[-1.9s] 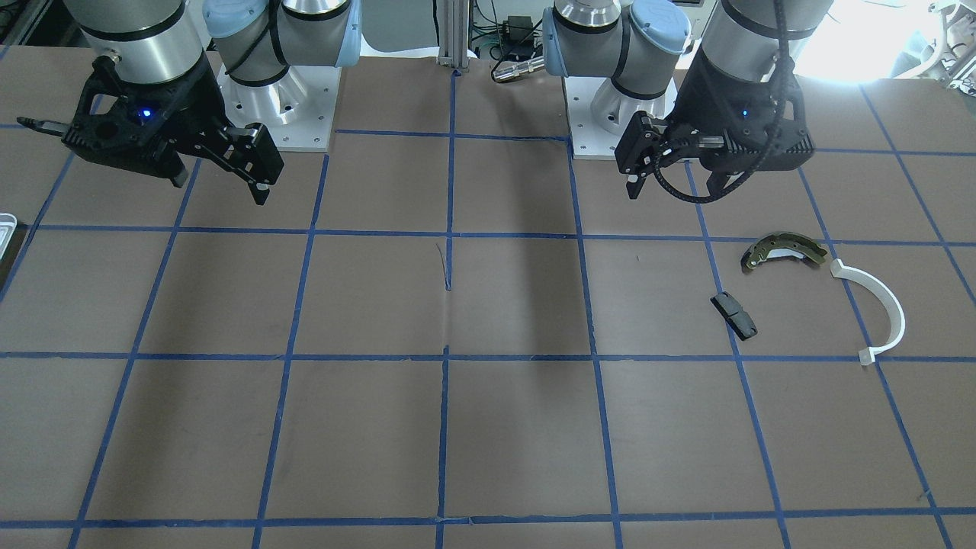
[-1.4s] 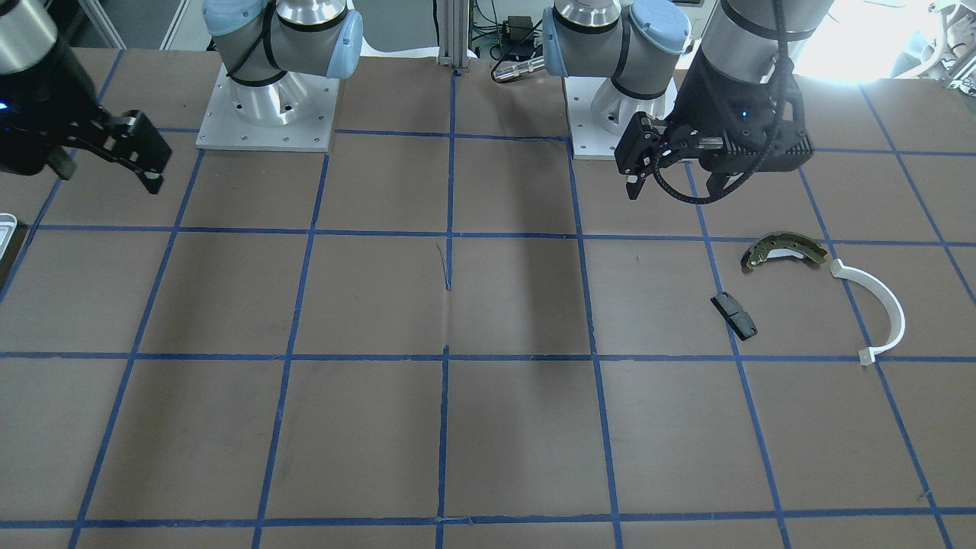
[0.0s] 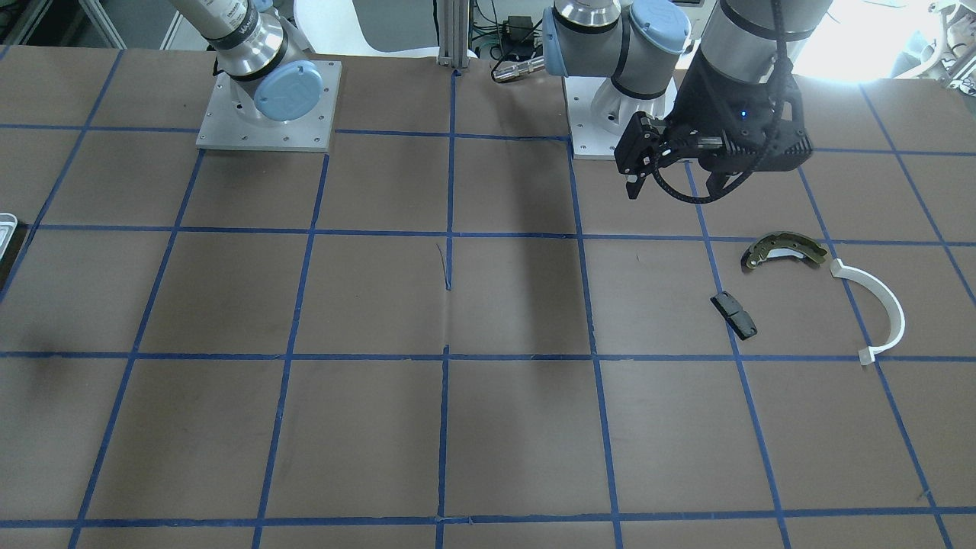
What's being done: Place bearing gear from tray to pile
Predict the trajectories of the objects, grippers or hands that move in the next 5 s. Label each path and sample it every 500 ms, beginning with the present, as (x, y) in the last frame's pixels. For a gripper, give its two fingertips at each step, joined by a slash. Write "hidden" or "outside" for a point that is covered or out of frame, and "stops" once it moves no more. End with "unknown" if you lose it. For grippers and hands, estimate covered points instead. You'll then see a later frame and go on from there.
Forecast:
small black bearing gear: hidden hidden hidden hidden hidden hidden hidden (236, 299) (277, 311) (345, 332) (414, 353)
robot's right gripper: outside outside outside outside outside outside (30, 282)/(21, 272) (208, 296)/(200, 284) (367, 332)/(359, 321) (426, 345)/(418, 336) (420, 356)/(398, 335)

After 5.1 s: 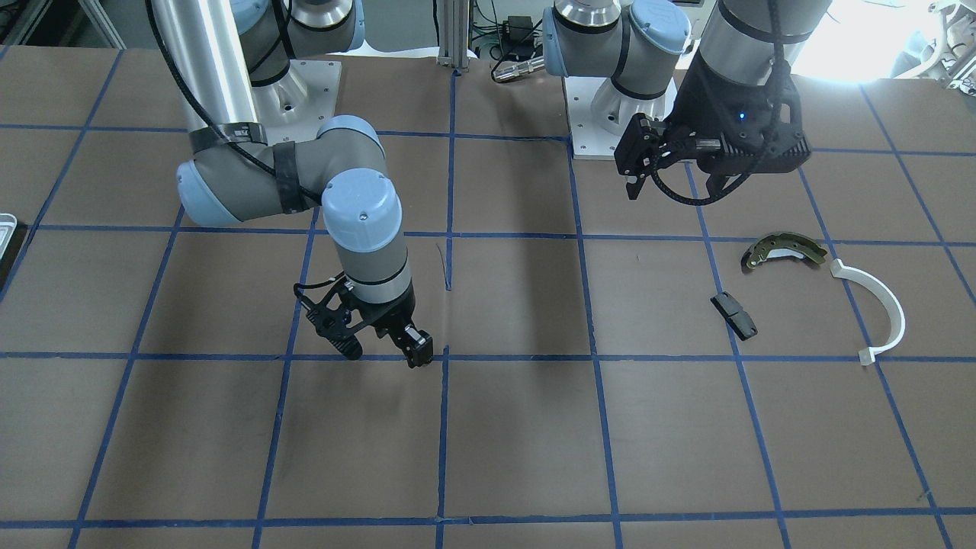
robot's left gripper: (706, 194)/(633, 196) (700, 196)/(627, 200) (614, 246)/(545, 253) (509, 303)/(445, 312) (465, 324)/(406, 334) (451, 341)/(396, 350) (452, 350)/(401, 359) (438, 354)/(415, 358) (439, 358)/(425, 361) (538, 352)/(522, 354) (698, 338)/(682, 339)
robot's right gripper: (412, 361)/(385, 336) (261, 369)/(219, 335) (61, 337)/(8, 314) outside outside outside outside outside outside (24, 309)/(10, 302) (225, 321)/(213, 311)

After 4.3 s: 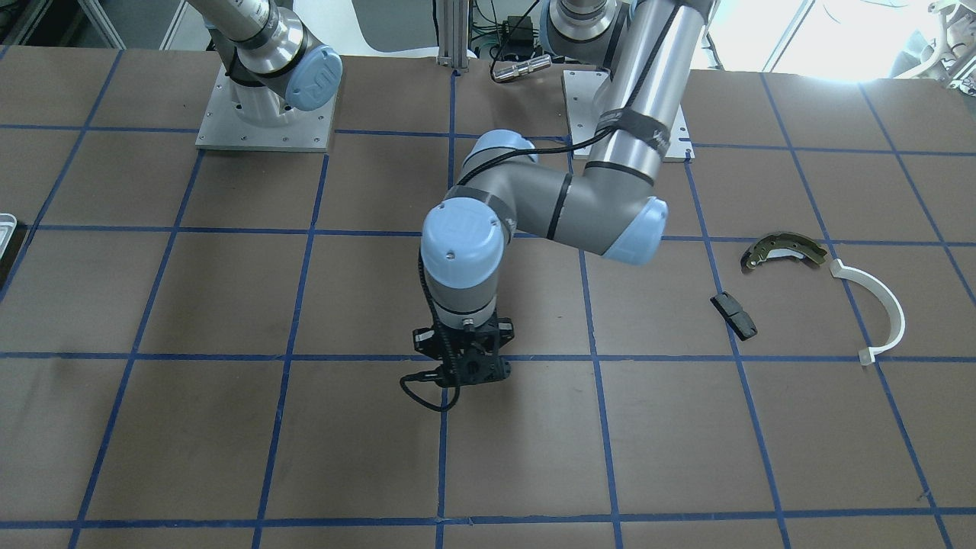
robot's left gripper: (474, 359)/(460, 361) (625, 346)/(609, 348) (754, 333)/(738, 334) (793, 333)/(779, 333) (789, 319)/(776, 320) (825, 325)/(783, 327) (759, 347)/(705, 348) (619, 351)/(567, 354) (519, 358)/(469, 362) (467, 358)/(421, 361) (452, 360)/(413, 363)
robot's right gripper: outside (128, 317)/(115, 308) (318, 329)/(307, 317) (421, 358)/(411, 348) (438, 370)/(426, 359) (405, 370)/(356, 340) (292, 289)/(224, 270) (255, 242)/(178, 237) (252, 238)/(174, 233) stops

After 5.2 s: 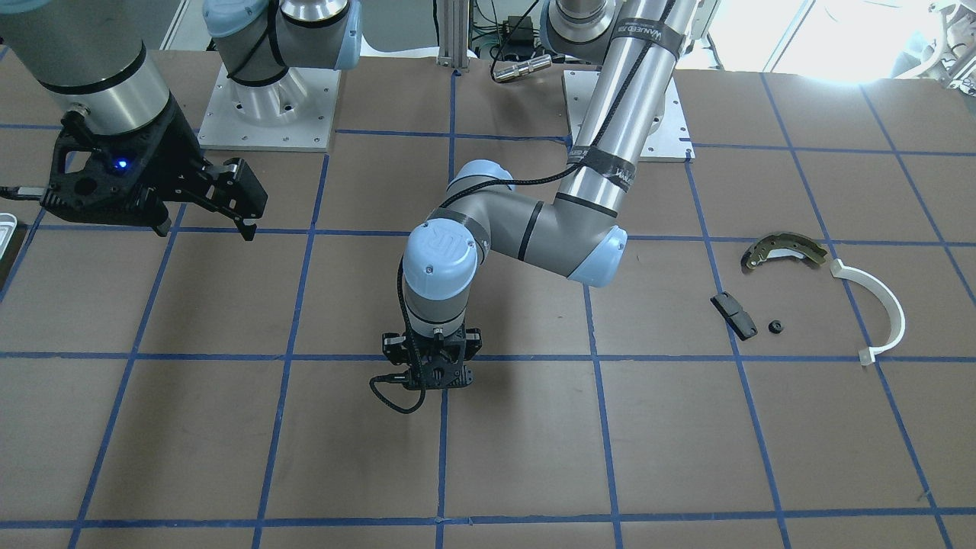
robot's left gripper: (446, 366)/(413, 368) (447, 370)/(415, 372) (440, 372)/(425, 373) (491, 370)/(475, 369) (629, 354)/(613, 353) (757, 341)/(740, 340) (821, 328)/(805, 327) (835, 328)/(821, 327) (826, 328)/(812, 327) (822, 328)/(804, 327) (845, 325)/(792, 322)

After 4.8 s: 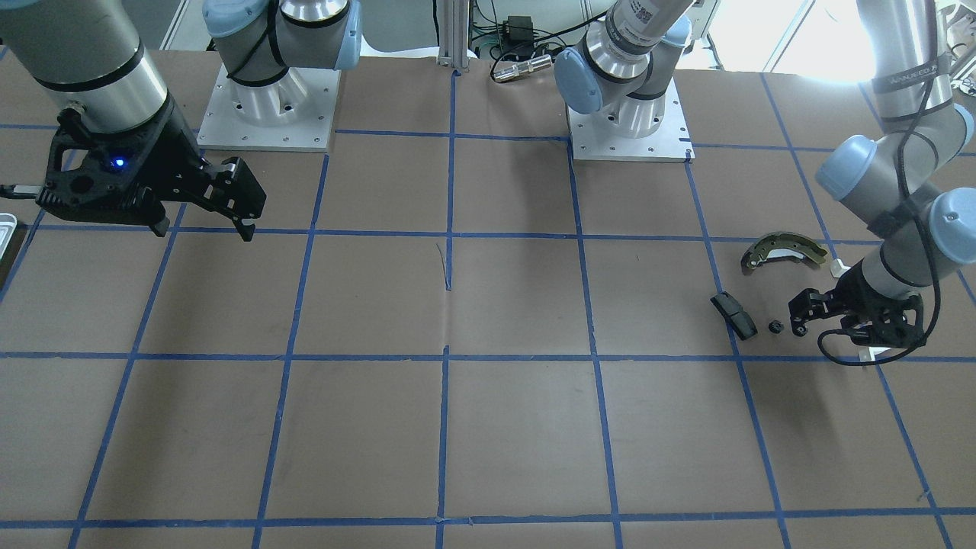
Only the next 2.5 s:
robot's left gripper: (838, 327)/(795, 324) (820, 330)/(763, 326) (755, 288)/(689, 289) (708, 213)/(633, 213) (712, 191)/(639, 190) (717, 187)/(643, 186)

